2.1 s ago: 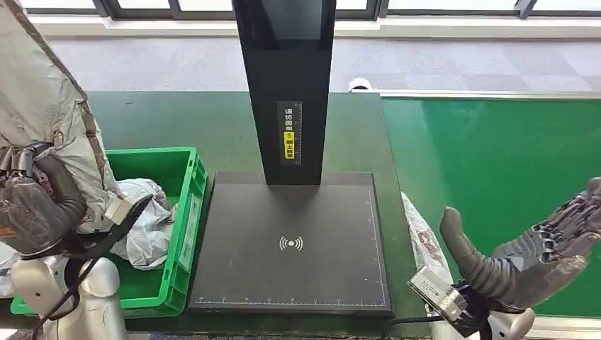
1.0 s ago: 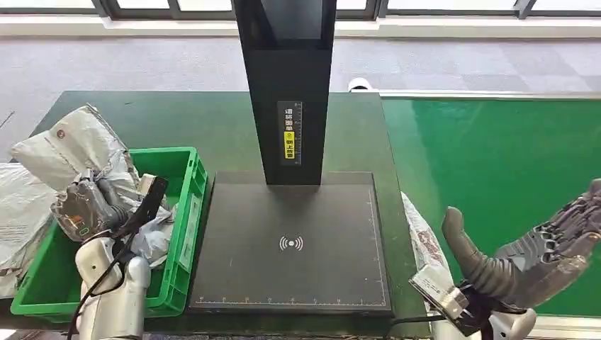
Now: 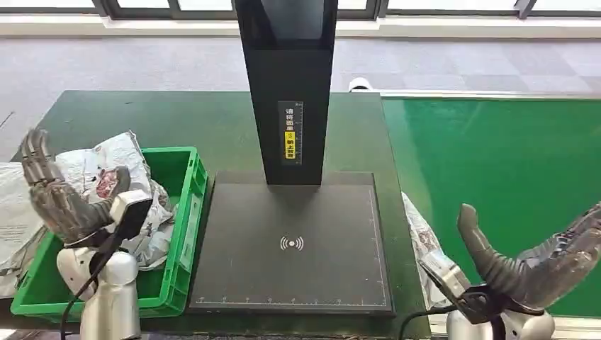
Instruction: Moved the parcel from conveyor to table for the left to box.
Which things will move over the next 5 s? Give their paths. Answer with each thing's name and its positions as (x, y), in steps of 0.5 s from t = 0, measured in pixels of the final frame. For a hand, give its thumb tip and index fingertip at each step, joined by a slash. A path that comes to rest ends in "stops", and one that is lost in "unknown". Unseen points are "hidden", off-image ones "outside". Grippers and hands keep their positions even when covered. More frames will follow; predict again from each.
grey-white plastic parcel: (428, 252) (428, 252) (428, 252) (428, 252) (428, 252) (428, 252) (425, 252) (424, 252) (485, 180) (451, 168) (390, 176)
left robot hand: (123, 169)/(43, 131) (54, 194)/(0, 221) (48, 196)/(0, 215) (48, 193)/(0, 212) (52, 190)/(0, 208) (54, 190)/(0, 207) (61, 187)/(0, 202) (63, 187)/(0, 202) (53, 199)/(0, 217) (54, 196)/(0, 213) (59, 190)/(0, 204)
right robot hand: (466, 206)/(600, 203) (458, 213)/(537, 192) (448, 207)/(517, 201) (440, 214)/(500, 216) (429, 229)/(481, 232) (422, 239)/(467, 236) (420, 249)/(433, 243) (420, 250)/(428, 244) (505, 216)/(510, 205) (489, 205)/(492, 192) (444, 201)/(443, 187)

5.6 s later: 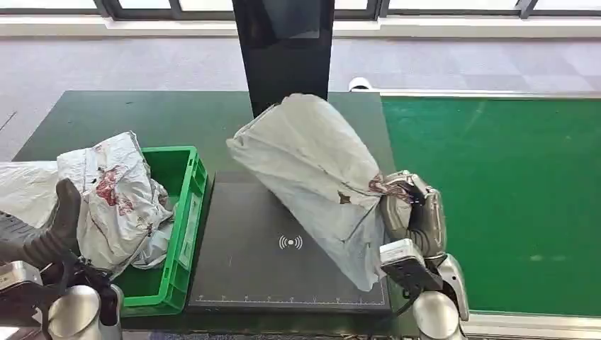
grey-white plastic parcel: (316, 186) (308, 209) (300, 231) (305, 235) (305, 235) (305, 235) (305, 235) (306, 235) (308, 236) (303, 236) (260, 210)
left robot hand: (65, 181)/(0, 193) (71, 183)/(0, 188) (77, 185)/(0, 183) (79, 190)/(0, 184) (134, 181)/(45, 156) (194, 189)/(133, 142) (240, 209)/(211, 152) (263, 240)/(267, 189) (271, 240)/(278, 205) (269, 230)/(273, 219) (227, 211)/(227, 199)
right robot hand: (389, 197)/(385, 182) (372, 203)/(362, 186) (355, 209)/(340, 190) (349, 228)/(364, 180) (426, 194)/(530, 159) (462, 196)/(574, 179) (485, 197)/(600, 192) (488, 197)/(600, 192) (484, 195)/(600, 186) (474, 194)/(594, 179) (469, 193)/(589, 174)

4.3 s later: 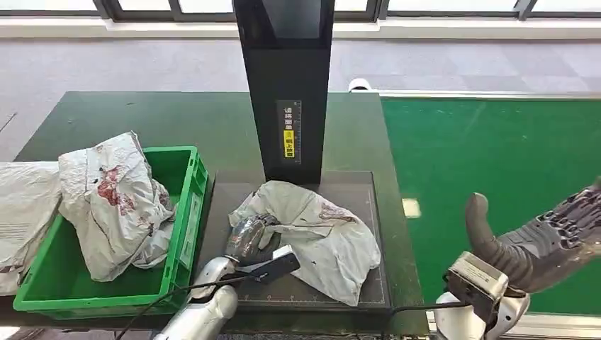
grey-white plastic parcel: (309, 239) (295, 232) (208, 178) (140, 174) (82, 173) (71, 182) (76, 190) (96, 200) (94, 205) (93, 209) (92, 210)
left robot hand: (271, 232)/(277, 221) (265, 226)/(268, 216) (171, 188)/(167, 175) (80, 188)/(74, 176) (6, 190)/(0, 178) (1, 195)/(0, 183) (16, 193)/(8, 182) (61, 194)/(40, 180) (88, 188)/(33, 170) (109, 183)/(28, 162) (78, 189)/(11, 181)

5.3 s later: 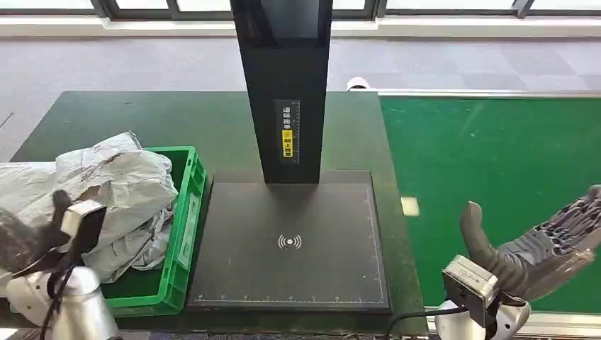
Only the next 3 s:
left robot hand: (60, 193)/(0, 193) (19, 230)/(0, 221) (0, 243)/(0, 228) (57, 225)/(48, 193) (161, 202)/(124, 154) (200, 215)/(158, 165) (222, 224)/(181, 173)
right robot hand: (472, 203)/(595, 186) (474, 203)/(567, 186) (470, 203)/(547, 186) (429, 203)/(489, 174) (370, 204)/(409, 159) (370, 217)/(390, 167) (372, 227)/(376, 172)

